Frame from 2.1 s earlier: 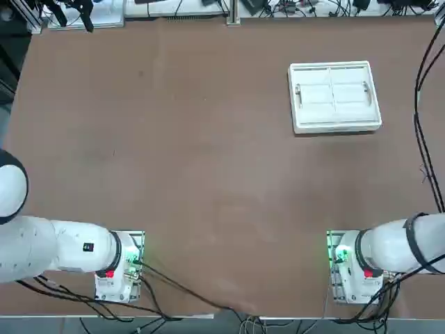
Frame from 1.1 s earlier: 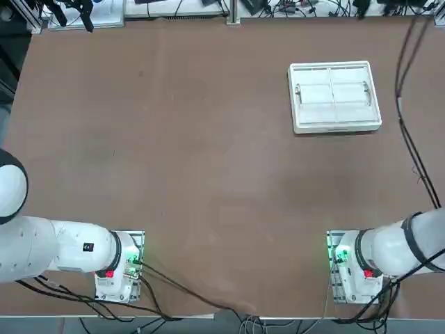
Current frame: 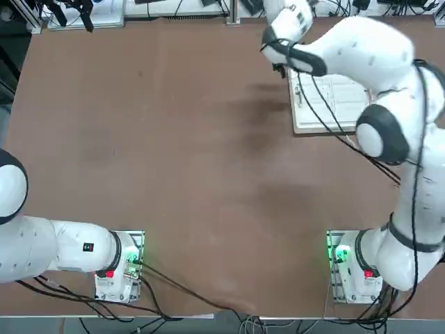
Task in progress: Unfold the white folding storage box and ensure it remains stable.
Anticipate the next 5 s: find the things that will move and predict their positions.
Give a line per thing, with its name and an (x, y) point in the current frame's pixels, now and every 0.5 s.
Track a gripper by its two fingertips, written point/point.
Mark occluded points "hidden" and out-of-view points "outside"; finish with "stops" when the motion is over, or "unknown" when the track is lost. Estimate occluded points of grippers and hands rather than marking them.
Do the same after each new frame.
white folding storage box: (335, 97) (335, 97) (335, 97) (335, 97) (335, 97) (335, 97) (335, 97) (336, 96) (337, 95) (339, 89) (341, 86)
right gripper: (283, 78)/(303, 74) (285, 86)/(303, 83) (286, 93)/(302, 90) (287, 94)/(301, 92) (289, 96)/(299, 94) (290, 96)/(298, 95) (291, 96)/(297, 95) (292, 95)/(298, 93) (293, 92)/(299, 90) (296, 81)/(302, 79) (298, 75)/(304, 72)

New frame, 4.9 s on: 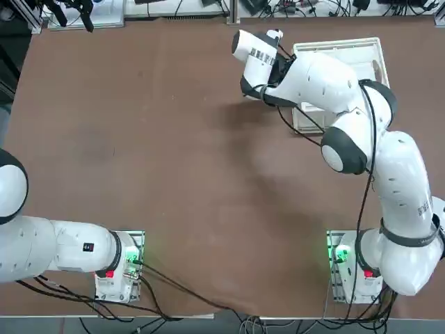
white folding storage box: (341, 86) (342, 84) (343, 83) (344, 79) stops
right gripper: (298, 76)/(303, 73) (300, 72)/(305, 69) (301, 69)/(307, 66) (302, 60)/(308, 57) (303, 56)/(310, 53) (304, 56)/(310, 54) (304, 57)/(310, 54) (305, 58)/(311, 56) (305, 60)/(312, 57) (305, 61)/(314, 57) (305, 62)/(316, 57)

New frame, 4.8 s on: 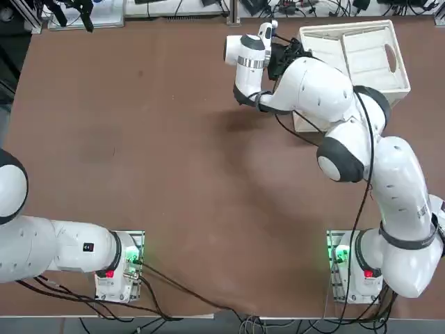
right gripper: (305, 61)/(314, 57) (305, 64)/(317, 56) (304, 66)/(320, 56) (303, 63)/(321, 51) (301, 52)/(319, 38) (305, 46)/(320, 34) (315, 49)/(325, 43) (325, 53)/(330, 51) (318, 64)/(322, 65) (310, 69)/(313, 72) (306, 68)/(309, 72)

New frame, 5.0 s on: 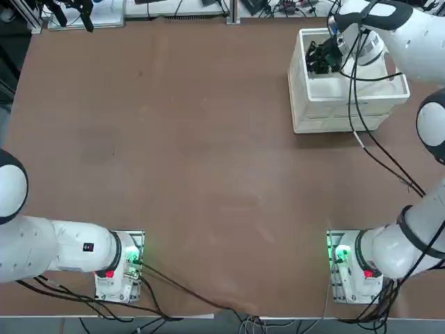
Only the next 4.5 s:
right gripper: (306, 68)/(309, 72) (321, 78)/(325, 80) (341, 87)/(346, 88) (363, 92)/(367, 92) (374, 94)/(378, 94) (377, 91)/(381, 91) (373, 76)/(378, 76) (375, 45)/(387, 44) (381, 31)/(399, 29) outside

